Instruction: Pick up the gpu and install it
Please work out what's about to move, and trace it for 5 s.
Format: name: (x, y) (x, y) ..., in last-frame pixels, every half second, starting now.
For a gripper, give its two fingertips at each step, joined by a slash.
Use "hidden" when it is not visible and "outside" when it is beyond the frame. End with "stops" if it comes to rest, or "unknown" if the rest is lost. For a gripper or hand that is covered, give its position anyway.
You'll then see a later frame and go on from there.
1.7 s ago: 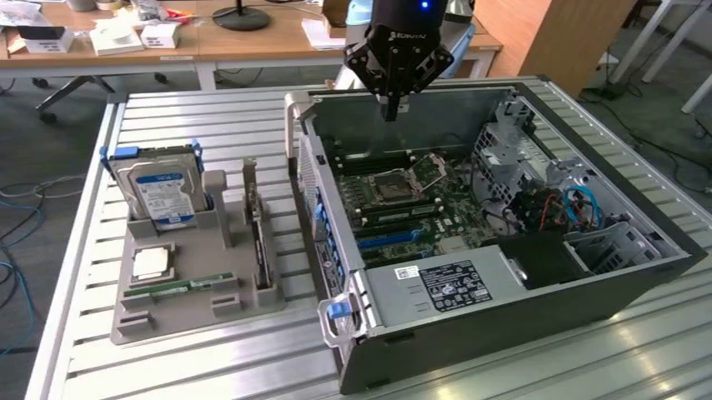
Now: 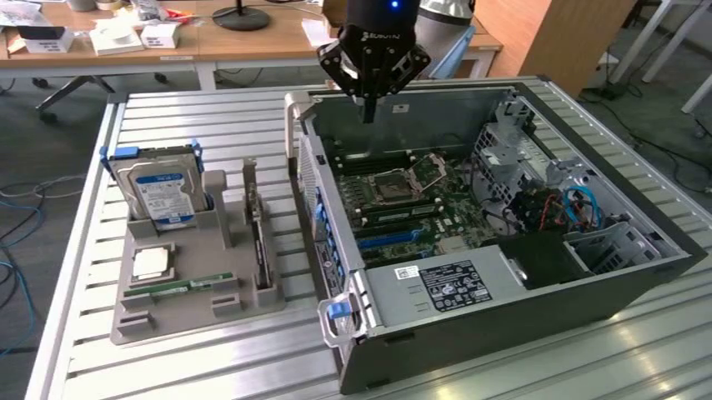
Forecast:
gripper: (364, 121)/(363, 121) (356, 122)/(355, 122) (344, 122)/(344, 122) (330, 123)/(329, 123) (315, 124)/(315, 124) (301, 125)/(301, 125) (286, 126)/(286, 126) (270, 127)/(269, 127) (254, 129)/(254, 129) (244, 129)/(244, 129) (244, 129)/(244, 129)

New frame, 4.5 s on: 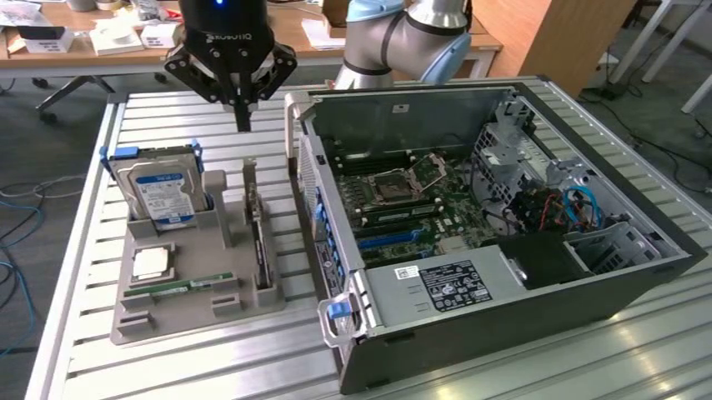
gripper: (244, 129)/(244, 129) (244, 129)/(244, 129) (244, 131)/(243, 131) (244, 136)/(243, 136) (243, 142)/(243, 142) (243, 147)/(242, 147) (243, 153)/(243, 153) (243, 158)/(243, 158) (243, 162)/(243, 162) stops

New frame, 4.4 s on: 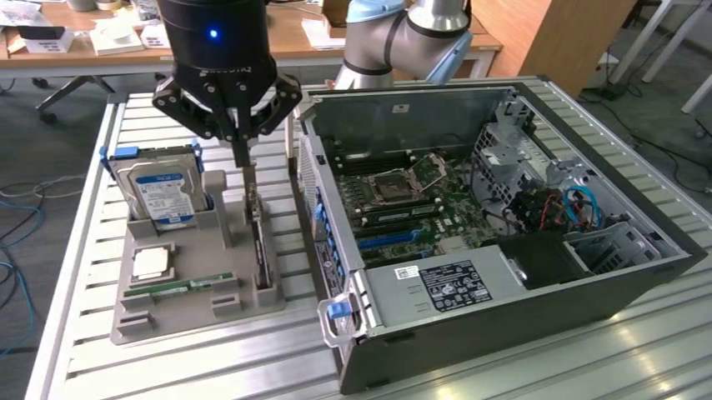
gripper: (243, 165)/(242, 165) (243, 165)/(242, 165) (243, 165)/(242, 165) (244, 165)/(242, 165) (250, 165)/(236, 166) (258, 163)/(227, 165) (261, 163)/(224, 166) (261, 169)/(225, 171) (262, 175)/(226, 178) (263, 181)/(228, 183) (263, 186)/(228, 189)

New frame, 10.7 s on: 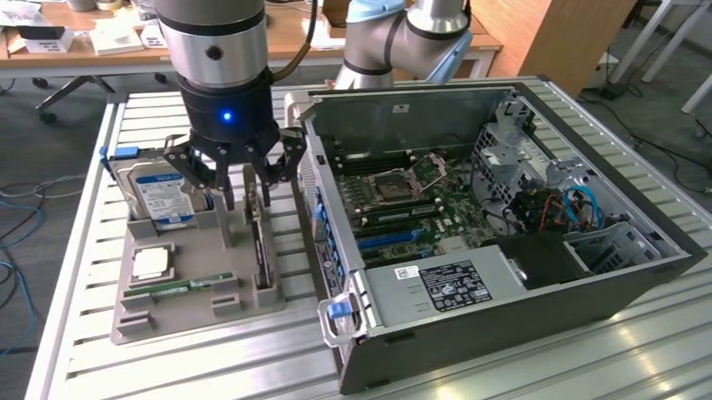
gripper: (265, 204)/(232, 207) (265, 204)/(232, 207) (264, 203)/(232, 206) (265, 206)/(233, 209) (265, 211)/(234, 214) (265, 214)/(234, 217) (265, 214)/(234, 217) (267, 214)/(236, 217) (267, 218)/(237, 222) stops

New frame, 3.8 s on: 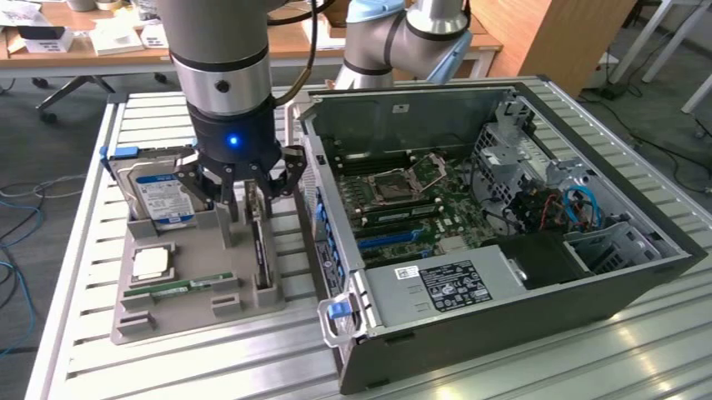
gripper: (267, 217)/(236, 220) (267, 219)/(237, 222) (267, 220)/(237, 223) (268, 223)/(237, 226) (270, 224)/(239, 227) (271, 226)/(241, 229) (271, 230)/(241, 233) (271, 232)/(242, 236) (271, 235)/(242, 238) stops

